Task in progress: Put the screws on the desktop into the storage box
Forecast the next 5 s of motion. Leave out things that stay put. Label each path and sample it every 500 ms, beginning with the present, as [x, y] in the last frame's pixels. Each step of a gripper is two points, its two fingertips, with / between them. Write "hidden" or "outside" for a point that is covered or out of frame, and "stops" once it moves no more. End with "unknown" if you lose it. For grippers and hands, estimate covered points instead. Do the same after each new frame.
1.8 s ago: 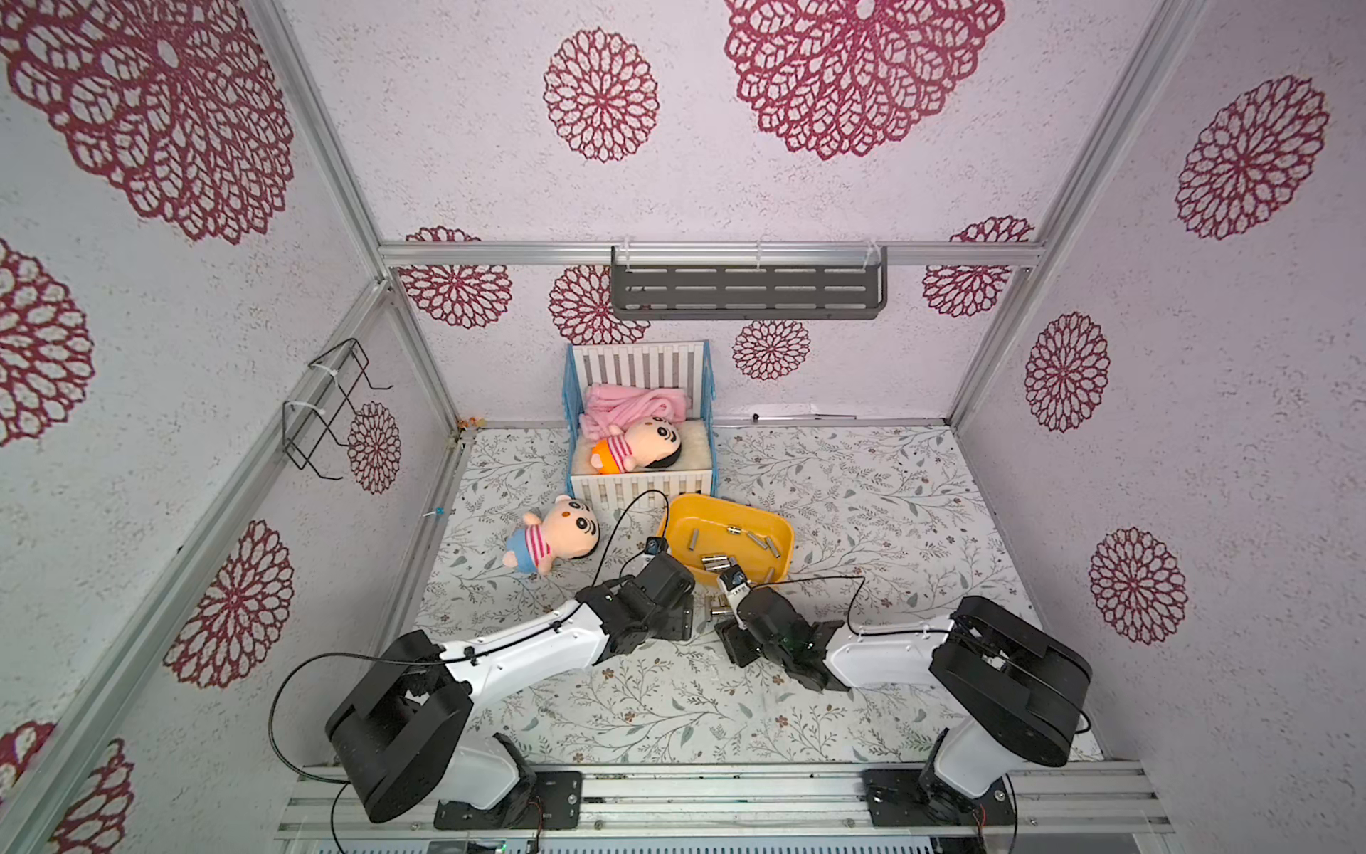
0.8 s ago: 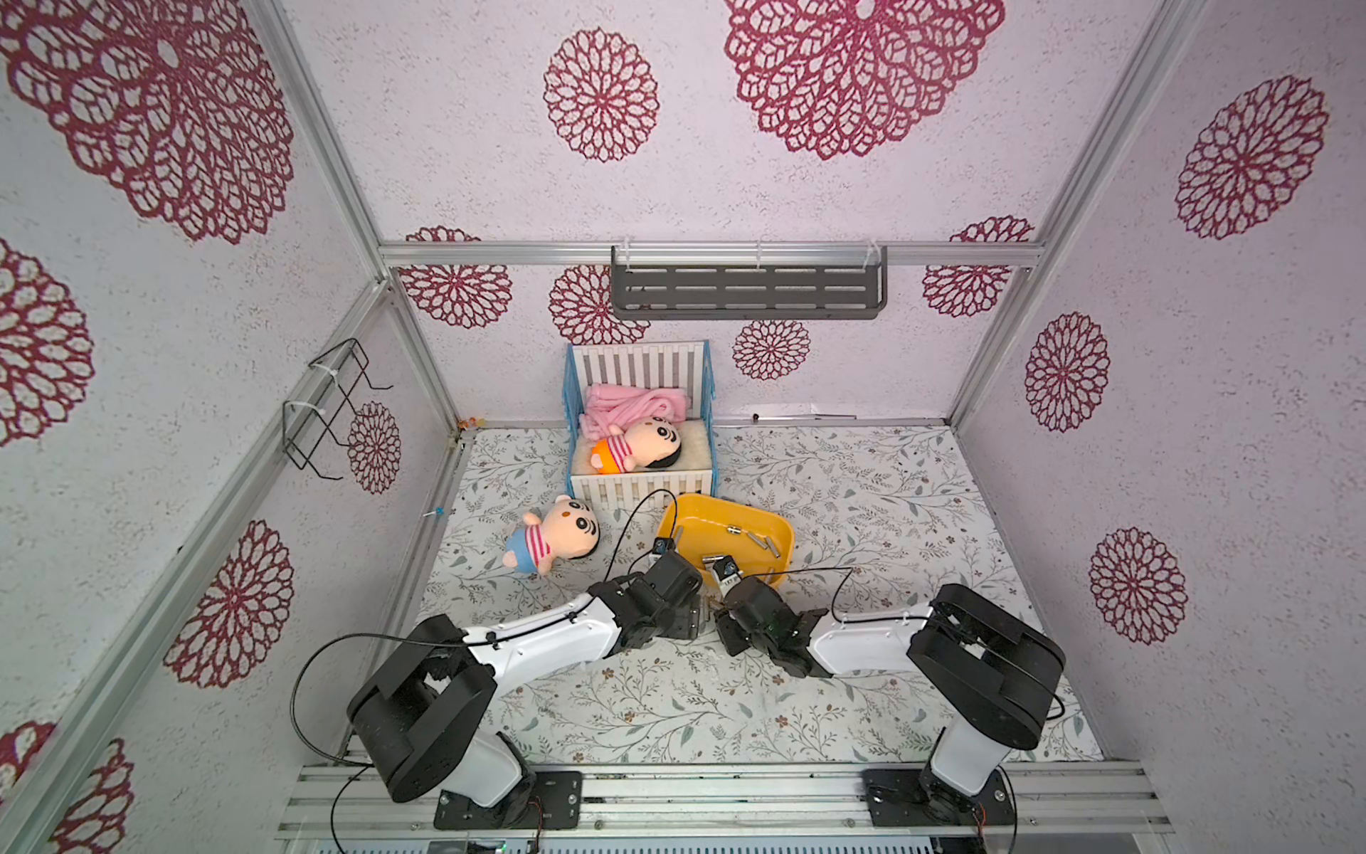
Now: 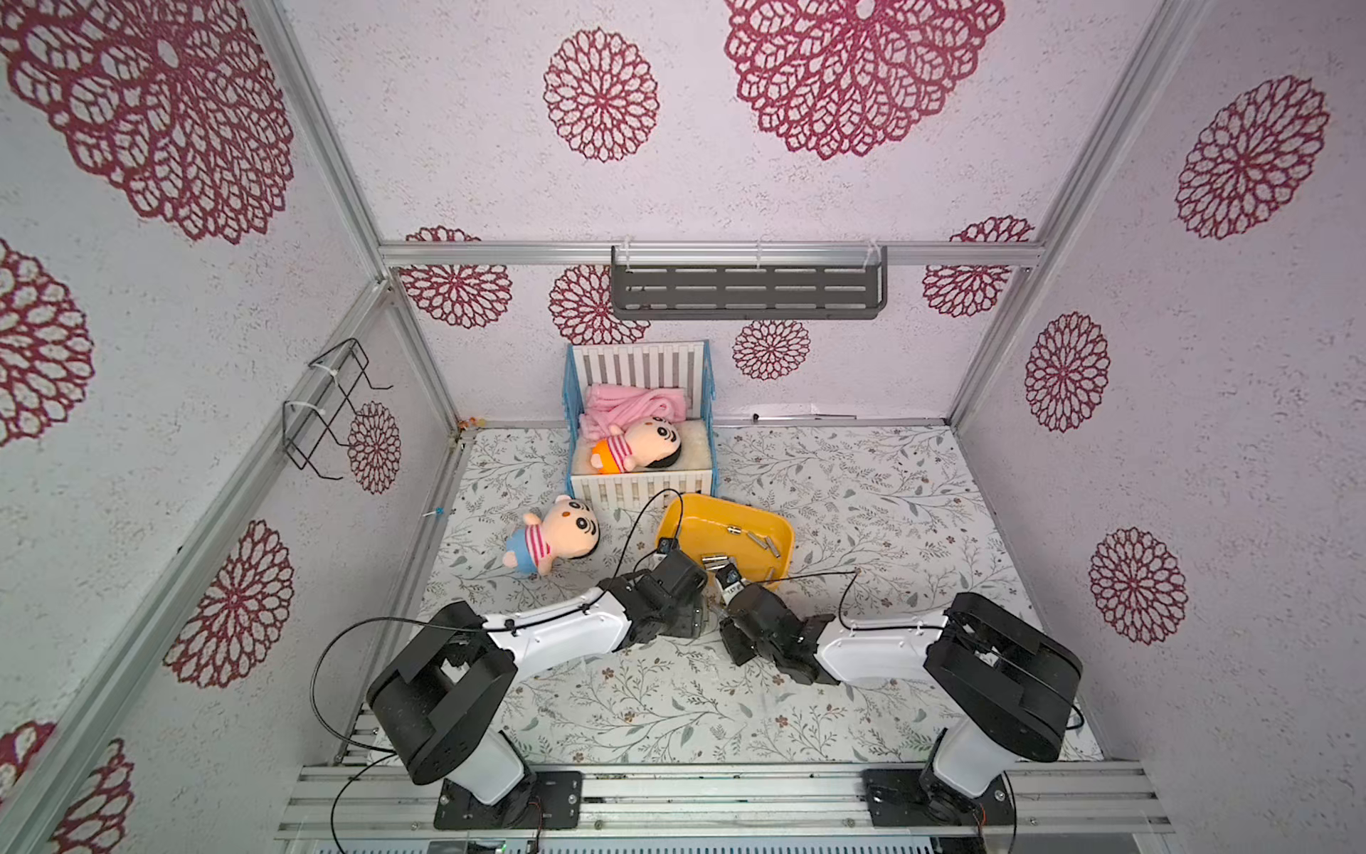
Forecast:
robot's right gripper: [723, 626]/[738, 616] [719, 618]/[733, 610] [727, 628]/[735, 622] [741, 620]/[749, 614] [746, 546]/[755, 544] [738, 540]/[757, 539] [724, 604]/[745, 597] [720, 625]/[737, 621] [715, 616]/[733, 613] [711, 598]/[730, 597] [713, 590]/[727, 591]

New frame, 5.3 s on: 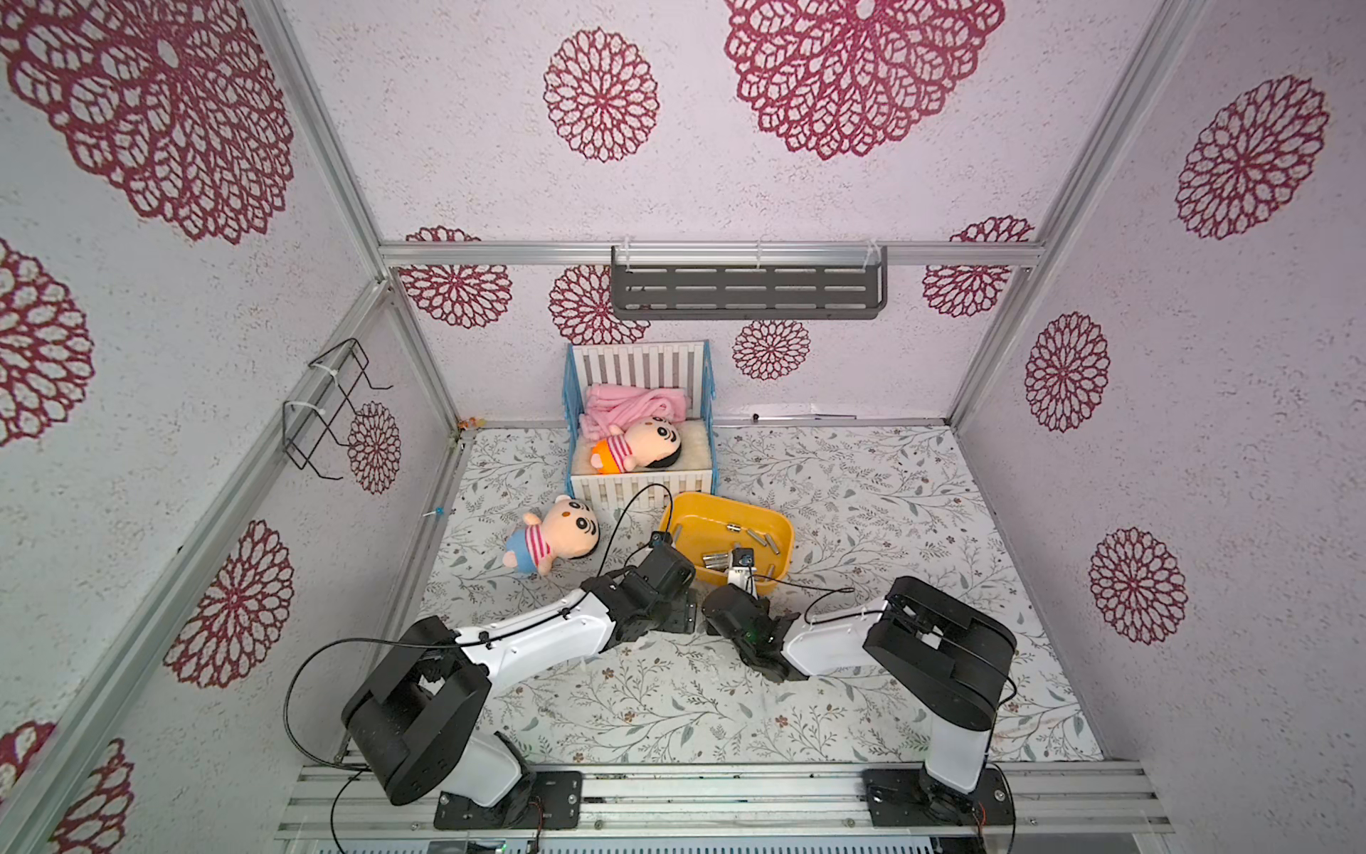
robot's left gripper: [649, 603]/[691, 607] [649, 603]/[691, 607] [647, 595]/[691, 600] [650, 597]/[692, 601] [675, 605]/[710, 612] [689, 605]/[712, 611] [701, 609]/[714, 613] [704, 613]/[711, 616] [704, 602]/[711, 605] [727, 538]/[734, 539] [672, 530]/[725, 534]
robot's right gripper: [719, 592]/[730, 592] [721, 598]/[730, 597] [728, 586]/[737, 586] [746, 539]/[758, 541] [753, 538]/[778, 540] [817, 548]/[848, 551] [812, 571]/[844, 572] [814, 573]/[846, 573] [817, 568]/[849, 569] stops

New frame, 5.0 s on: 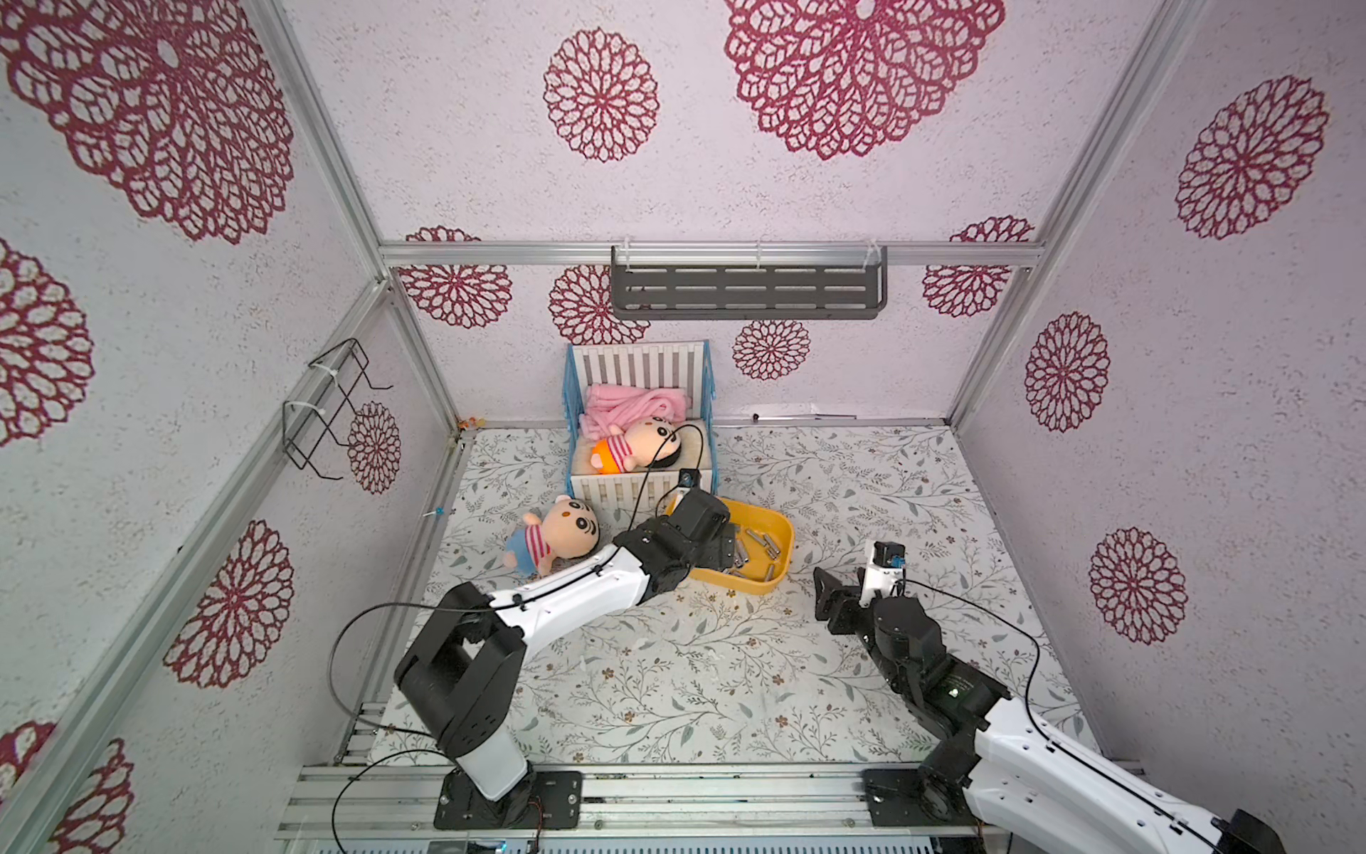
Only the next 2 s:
robot's left gripper: [672, 530]/[725, 534] [538, 522]/[598, 504] [483, 532]/[540, 509] [457, 558]/[511, 538] [483, 528]/[537, 519]
robot's right gripper: [816, 571]/[857, 571] [841, 569]/[893, 577] [868, 545]/[929, 555] [874, 548]/[933, 553] [859, 527]/[914, 524]

